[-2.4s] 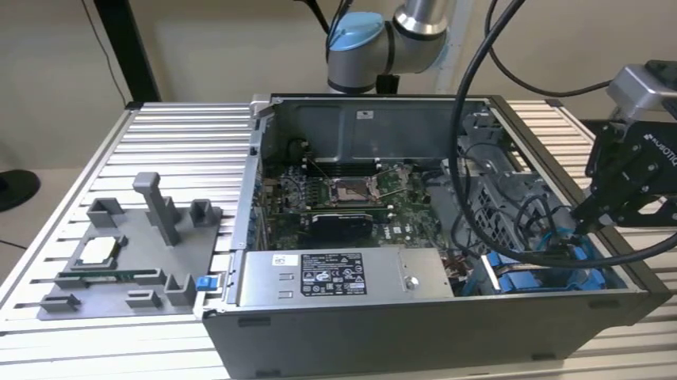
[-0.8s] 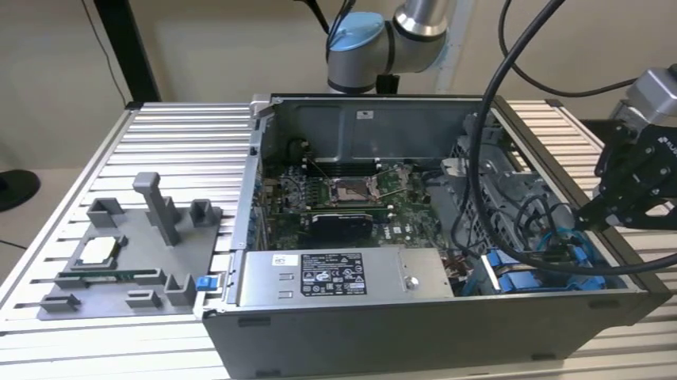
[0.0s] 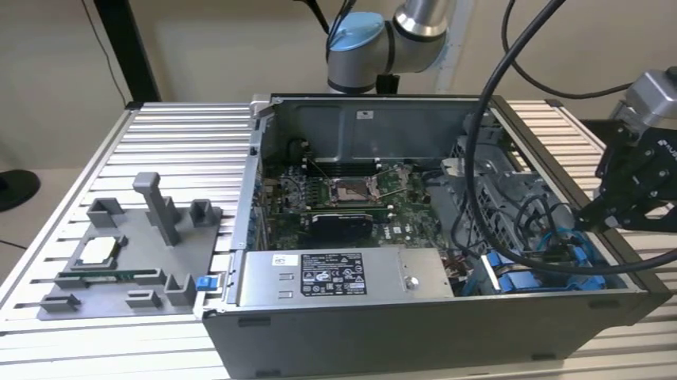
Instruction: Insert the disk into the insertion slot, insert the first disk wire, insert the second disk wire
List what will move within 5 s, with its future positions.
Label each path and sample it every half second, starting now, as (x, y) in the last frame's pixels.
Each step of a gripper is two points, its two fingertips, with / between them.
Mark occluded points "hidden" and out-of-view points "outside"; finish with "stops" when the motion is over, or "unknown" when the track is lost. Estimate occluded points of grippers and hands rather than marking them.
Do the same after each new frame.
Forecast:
gripper: (582, 185)/(613, 250) (584, 186)/(612, 251) (588, 223)/(588, 223) (588, 224)/(588, 224) (584, 189)/(611, 253) (580, 192)/(606, 256) (572, 196)/(597, 260) (569, 198)/(593, 262) (568, 199)/(592, 263) (570, 233)/(570, 233) (574, 227)/(574, 227)

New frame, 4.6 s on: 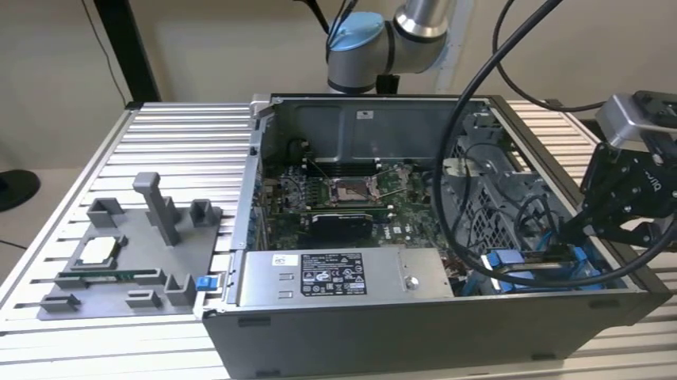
gripper: (570, 232)/(570, 232) (575, 226)/(575, 226) (581, 218)/(581, 218) (588, 226)/(588, 226) (583, 194)/(609, 262) (581, 193)/(605, 261) (579, 193)/(601, 261) (576, 194)/(597, 261) (576, 229)/(576, 229) (575, 227)/(575, 227) (574, 223)/(574, 223)

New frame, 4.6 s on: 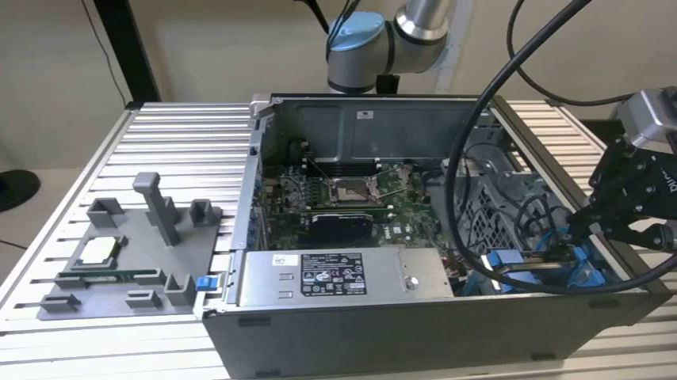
gripper: (575, 226)/(575, 226) (574, 223)/(574, 223) (580, 213)/(580, 213) (576, 204)/(576, 204) (561, 205)/(561, 205) (547, 214)/(547, 214) (541, 219)/(541, 219) (540, 224)/(540, 224) (544, 228)/(544, 228) (547, 233)/(547, 233) (551, 239)/(551, 239)

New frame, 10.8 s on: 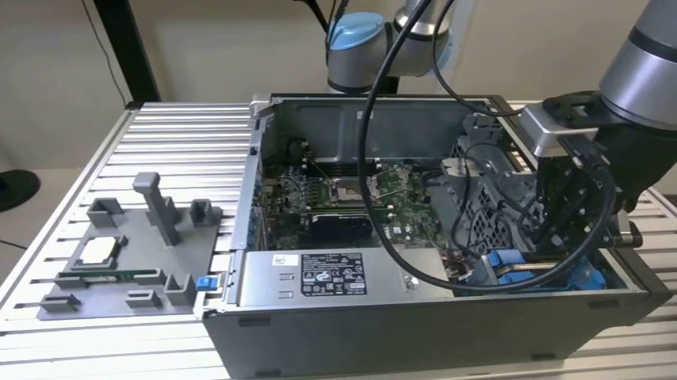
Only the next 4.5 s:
gripper: (542, 245)/(542, 245) (542, 244)/(542, 244) (540, 243)/(540, 243) (539, 244)/(539, 244) (541, 246)/(541, 246) (539, 249)/(539, 249) (532, 236)/(548, 262) (531, 206)/(570, 267) (539, 193)/(583, 254) (546, 182)/(593, 243)

